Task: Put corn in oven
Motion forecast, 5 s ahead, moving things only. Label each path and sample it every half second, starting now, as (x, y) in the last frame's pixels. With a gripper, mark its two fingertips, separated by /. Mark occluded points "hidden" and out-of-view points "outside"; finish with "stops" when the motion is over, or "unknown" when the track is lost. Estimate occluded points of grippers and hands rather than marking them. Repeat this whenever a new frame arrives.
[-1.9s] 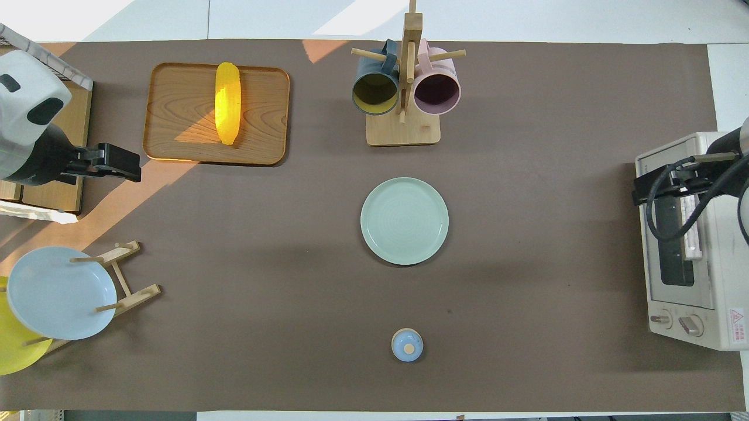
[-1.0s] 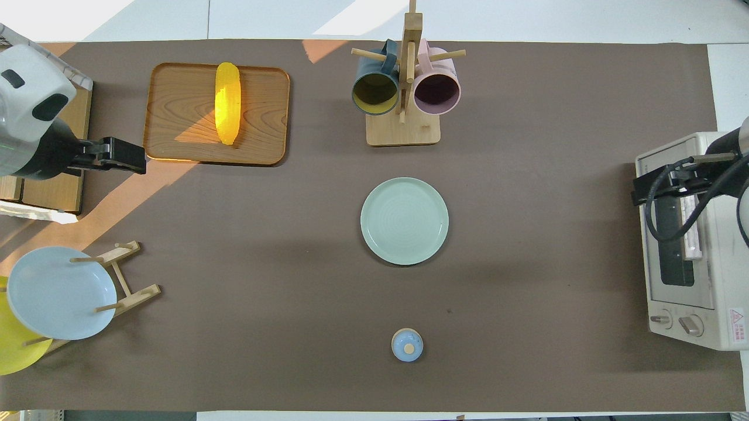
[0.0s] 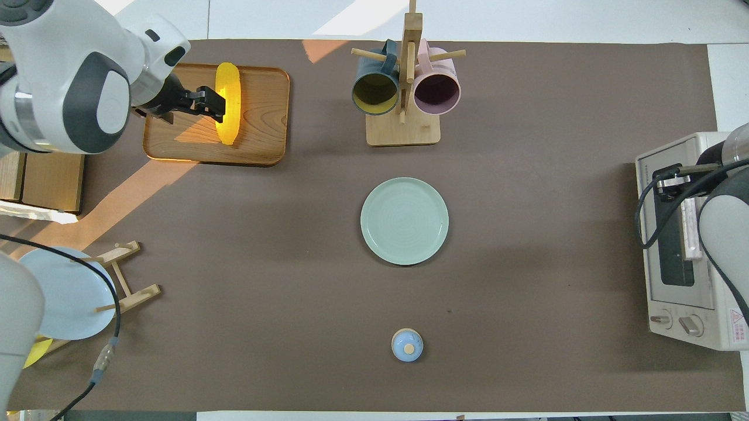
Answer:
yellow corn cob: (228, 103) (228, 103) (228, 103) (227, 103) (231, 101) (260, 127) (330, 193) (375, 206) (401, 213) stops
toaster oven door with glass window: (675, 223) (675, 223) (675, 223) (672, 223) (637, 226) (613, 228) stops
robot's left gripper: (218, 114)/(172, 116) (241, 103)/(201, 102) (246, 101)/(208, 97) (239, 102)/(216, 98) (238, 102)/(215, 98) (257, 115)/(229, 114) (340, 180)/(312, 181) (401, 208)/(376, 210) (410, 201)/(386, 203) (415, 197)/(373, 201) (308, 144)/(259, 154)
robot's right gripper: (667, 196)/(666, 196) (693, 206)/(692, 206) (692, 212)/(691, 212) (688, 211)/(687, 212) (613, 215)/(612, 215) (569, 219)/(568, 219) (565, 219)/(560, 218) (576, 204)/(554, 202) (549, 205)/(526, 203) (547, 201)/(523, 199) (487, 199)/(463, 197)

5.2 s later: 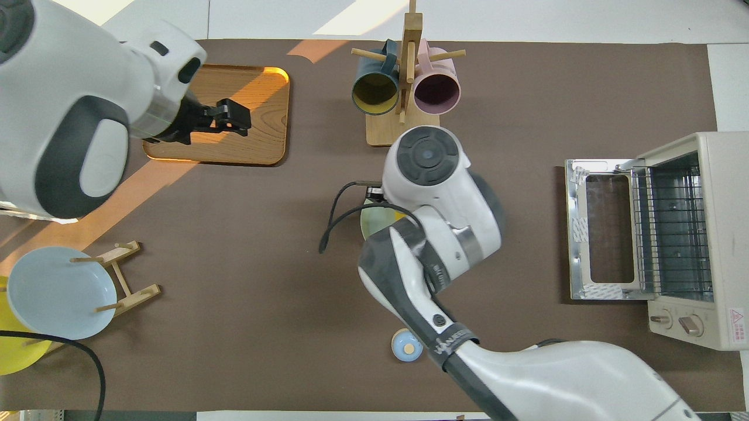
yellow corn cob: (398, 212) hidden (391, 209) hidden (434, 210) (520, 211) (589, 215) hidden hidden hidden hidden
pale green plate: (404, 221) (405, 219) (405, 207) (408, 211) (430, 212) (508, 212) (576, 218) hidden hidden hidden (661, 234)
robot's left gripper: (243, 127)/(191, 135) (137, 148)/(78, 152) (138, 177)/(79, 180) (143, 178)/(84, 179) (144, 180)/(84, 181) (141, 186)/(80, 187) stops
robot's right gripper: (417, 205)/(394, 202) (381, 215)/(362, 213) (375, 217)/(361, 215) (378, 215)/(360, 212) (385, 213)/(382, 213) (454, 201)/(453, 201) (547, 197)/(545, 197) (586, 204)/(584, 204) (615, 215)/(614, 215) (635, 223)/(634, 223) (634, 221)/(614, 221)

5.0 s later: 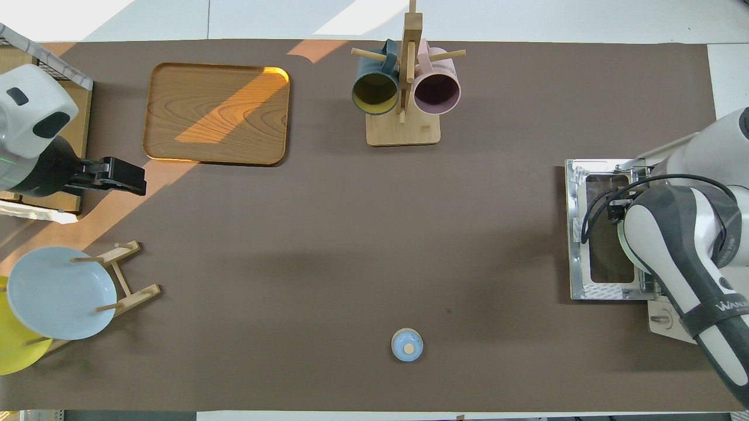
pale green plate: (661, 234) (679, 239) hidden hidden (679, 239) hidden hidden hidden hidden (706, 232) (706, 232)
toaster oven door with glass window: (607, 229) (607, 229) (607, 229) (607, 229) (619, 227) (650, 225) (660, 225) (660, 225) (661, 225) (672, 224) (675, 223)
robot's right gripper: (634, 221)/(614, 221) (574, 205)/(573, 205) (557, 225)/(557, 225) (559, 236)/(559, 236) (580, 229)/(579, 229) (650, 219)/(650, 219) (676, 234)/(676, 234) (652, 222)/(651, 222) (643, 225)/(643, 225) (661, 228)/(660, 228) (672, 228)/(666, 229)

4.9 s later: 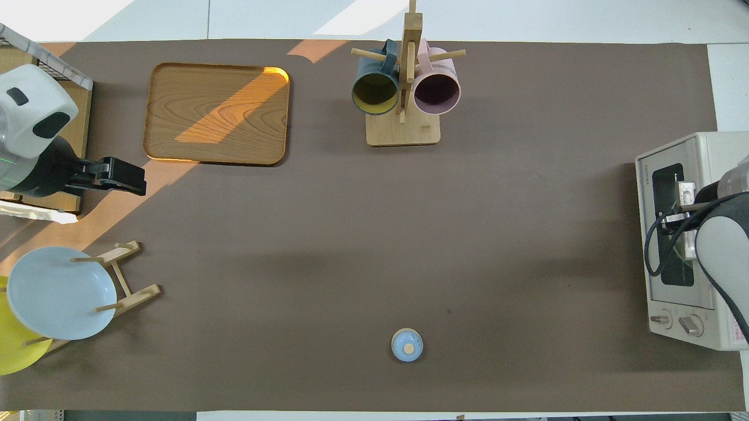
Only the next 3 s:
robot's right gripper: (667, 230)/(665, 230) (710, 210)/(665, 217) (702, 204)/(644, 214) (698, 203)/(640, 213) (706, 198)/(647, 208) (706, 192)/(647, 201) (705, 192)/(646, 201)

